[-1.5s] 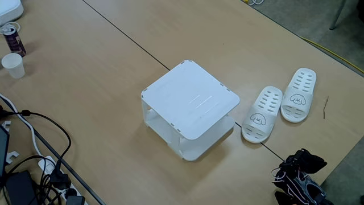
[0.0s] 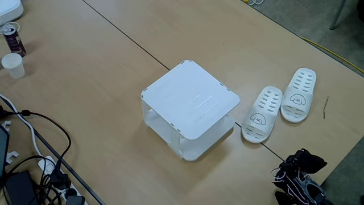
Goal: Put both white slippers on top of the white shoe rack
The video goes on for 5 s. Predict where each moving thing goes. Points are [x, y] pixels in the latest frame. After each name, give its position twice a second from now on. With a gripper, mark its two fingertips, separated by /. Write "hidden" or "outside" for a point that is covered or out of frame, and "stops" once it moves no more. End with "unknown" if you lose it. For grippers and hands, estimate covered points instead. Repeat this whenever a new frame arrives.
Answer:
white slipper: [262, 114] [262, 114] [262, 114] [262, 114] [262, 114] [262, 114] [262, 114] [262, 114] [264, 113] [267, 109] [267, 99]
gripper: [324, 158]/[324, 158] [324, 158]/[324, 158] [316, 136]/[315, 135] [296, 108]/[296, 108] [274, 78]/[270, 80] [269, 105]/[266, 109] [251, 121]/[249, 125] [246, 121]/[244, 126] [260, 117]/[257, 124] [271, 110]/[268, 117] [271, 111]/[269, 114]

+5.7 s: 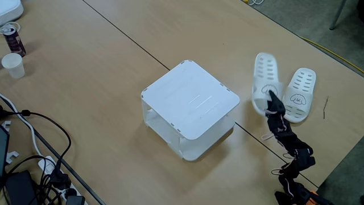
white slipper: [266, 85] [237, 87] [209, 89] [193, 93] [185, 99] [179, 103] [179, 105] stops
gripper: [270, 90]/[270, 91] [258, 70]/[258, 71] [225, 83]/[225, 83] [199, 98]/[199, 99] [190, 106]/[190, 107] [191, 104]/[191, 105] [190, 104]/[189, 110] [190, 108]/[190, 115] [196, 110]/[196, 117] [211, 104]/[209, 111] [290, 83]/[286, 89]

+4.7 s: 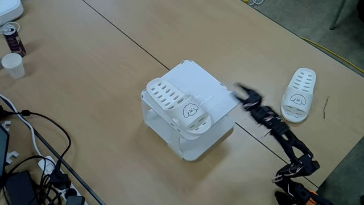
white slipper: [299, 96] [299, 96] [299, 96] [299, 96] [299, 96] [299, 96] [299, 95] [299, 94] [302, 91] [300, 83] [276, 63]
gripper: [237, 83]/[234, 89] [297, 95]/[293, 101] [297, 109]/[293, 114] [296, 104]/[292, 110] [299, 100]/[295, 106] [306, 99]/[302, 104] [299, 97]/[295, 102] [299, 97]/[296, 102] [302, 97]/[301, 98] [305, 84]/[305, 85] [280, 65]/[279, 65]

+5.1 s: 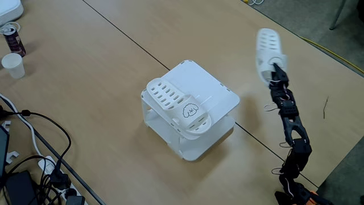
white slipper: [271, 59] [230, 65] [211, 72] [206, 79] [203, 84] [204, 88] stops
gripper: [272, 64]/[272, 65] [237, 71]/[236, 71] [222, 79]/[221, 80] [217, 84]/[216, 85] [216, 86]/[214, 90] [215, 90]/[213, 96] [217, 90]/[216, 95] [221, 91]/[220, 97] [228, 96]/[226, 102] [237, 105]/[236, 105] [230, 112]/[230, 113]

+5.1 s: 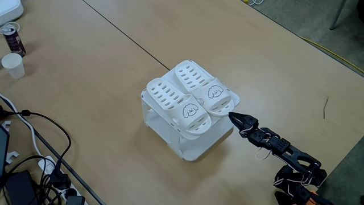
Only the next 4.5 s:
gripper: [229, 113]/[229, 113] [228, 113]/[228, 114] [229, 111]/[229, 111] [238, 123]/[238, 123] [248, 118]/[248, 118] [275, 121]/[275, 120] [313, 145]/[312, 144] [325, 158]/[325, 157] stops

